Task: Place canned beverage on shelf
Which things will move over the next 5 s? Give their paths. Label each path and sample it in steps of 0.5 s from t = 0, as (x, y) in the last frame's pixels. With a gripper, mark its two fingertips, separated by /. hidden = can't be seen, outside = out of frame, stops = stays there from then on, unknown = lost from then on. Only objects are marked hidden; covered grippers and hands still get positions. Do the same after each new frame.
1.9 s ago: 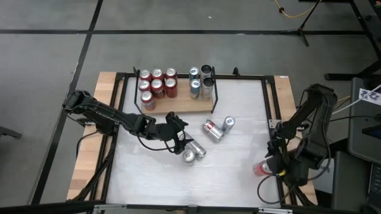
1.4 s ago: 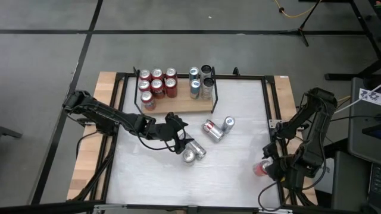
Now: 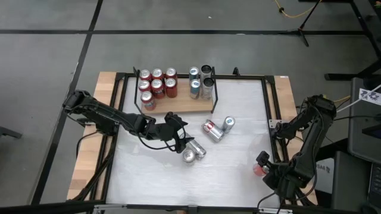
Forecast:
red soda can: (262, 168) (262, 168) (262, 168) (260, 169) (259, 169) (243, 158) (226, 147) (209, 134) (191, 115) (190, 118) (189, 119)
robot's left gripper: (188, 124)/(194, 137) (188, 123)/(194, 136) (188, 123)/(194, 136) (188, 123)/(194, 136) (188, 123)/(194, 136) (189, 123)/(195, 136) (190, 122)/(195, 136) (189, 118)/(193, 132) (170, 107)/(174, 121) (166, 107)/(170, 121) (166, 107)/(170, 121)
robot's right gripper: (271, 176)/(260, 164) (271, 176)/(259, 164) (271, 171)/(259, 161) (268, 171)/(258, 161) (267, 172)/(257, 163) (252, 169)/(246, 156) (235, 158)/(231, 145) (216, 135)/(214, 122) (197, 119)/(194, 106) (195, 123)/(190, 112) (194, 123)/(189, 112)

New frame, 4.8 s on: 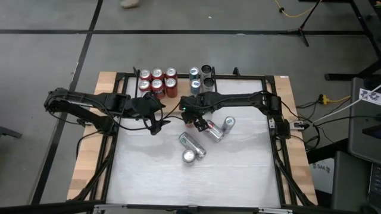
robot's left gripper: (166, 107)/(170, 121) (166, 107)/(170, 121) (166, 107)/(170, 121) (166, 107)/(170, 121) (167, 108)/(171, 122) (168, 110)/(171, 125) (184, 100)/(188, 115) (192, 105)/(195, 119) (191, 108)/(193, 122) (190, 111)/(192, 124) (190, 112)/(192, 124)
robot's right gripper: (194, 123)/(189, 112) (193, 123)/(189, 112) (193, 124)/(188, 112) (194, 124)/(188, 111) (194, 120)/(188, 106) (208, 111)/(203, 95) (227, 113)/(225, 96) (231, 114)/(233, 98) stops

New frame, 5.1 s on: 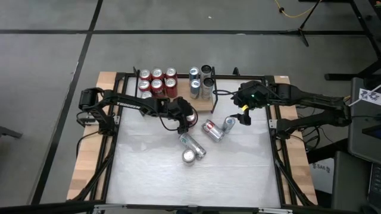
red soda can: (190, 119) (185, 115) (169, 105) (162, 102) stops
robot's left gripper: (190, 112)/(192, 123) (186, 107)/(188, 118) (169, 98)/(173, 107) (160, 94)/(165, 102) (159, 92)/(164, 101) (159, 92)/(165, 102) (159, 91)/(165, 101) (161, 88)/(167, 98) (166, 85)/(173, 95) (175, 101)/(179, 113) (174, 119)/(176, 132)
robot's right gripper: (230, 116)/(231, 100) (230, 116)/(231, 100) (228, 115)/(230, 99) (228, 115)/(230, 99) (228, 115)/(230, 99) (228, 115)/(230, 99) (228, 115)/(230, 99) (228, 115)/(230, 99) (228, 116)/(229, 100) (224, 129)/(223, 113) (210, 152)/(204, 134)

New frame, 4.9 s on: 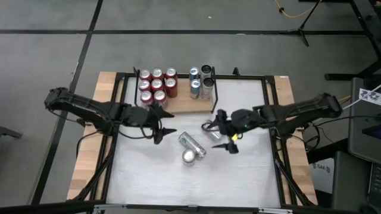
short silver can: (189, 158) (189, 158) (189, 158) (189, 158) (189, 158) (189, 158) (189, 158) (189, 158) (189, 158) (187, 155) (180, 144)
robot's left gripper: (175, 116)/(177, 129) (172, 125)/(174, 139) (172, 126)/(174, 140) (172, 126)/(174, 140) (171, 123)/(174, 136) (171, 119)/(175, 131) (170, 117)/(175, 129) (170, 117)/(175, 129) (170, 117)/(175, 129) (169, 115)/(175, 127) (164, 106)/(172, 117)
robot's right gripper: (212, 147)/(208, 129) (199, 164)/(193, 146) (193, 166)/(187, 149) (194, 166)/(185, 150) (196, 163)/(185, 150) (194, 164)/(182, 151) (194, 165)/(182, 153) (193, 166)/(181, 154) (192, 166)/(182, 155) (188, 162)/(180, 152) (181, 150)/(174, 139)

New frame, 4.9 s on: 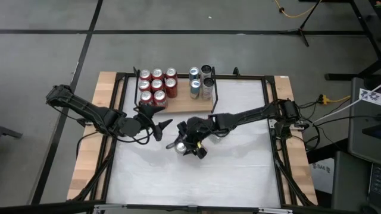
short silver can: (181, 149) (175, 125) (172, 117) (176, 119) (179, 121) (183, 122) (185, 123) (186, 124) stops
tall slim silver can: (192, 145) (193, 146) (189, 148) (185, 153) (181, 157) (179, 159) stops
robot's left gripper: (166, 108)/(173, 119) (156, 99)/(163, 111) (153, 113)/(160, 123) (161, 128)/(167, 137) (164, 153)/(170, 161) stops
robot's right gripper: (182, 154)/(175, 143) (175, 132)/(170, 120) (171, 122)/(168, 109) (176, 125)/(173, 113) (178, 126)/(176, 115) (182, 128)/(179, 117) (184, 129)/(181, 118) (185, 129)/(182, 118) (187, 131)/(183, 117) (188, 127)/(185, 111) (188, 120)/(185, 103)

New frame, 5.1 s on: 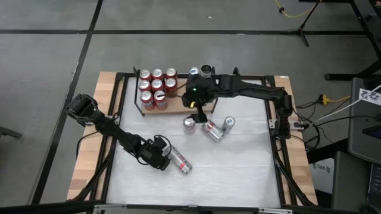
short silver can: (189, 125) (189, 125) (189, 125) (189, 125) (189, 125) (189, 125) (189, 125) (188, 123) (185, 111) (184, 103) (183, 103)
robot's right gripper: (187, 118)/(183, 102) (191, 126)/(188, 112) (191, 129)/(187, 115) (191, 131)/(187, 117) (190, 129)/(187, 115) (190, 130)/(187, 116) (190, 129)/(187, 117) (191, 128)/(188, 117) (185, 112)/(182, 100) (184, 105)/(182, 94) (185, 107)/(182, 96)

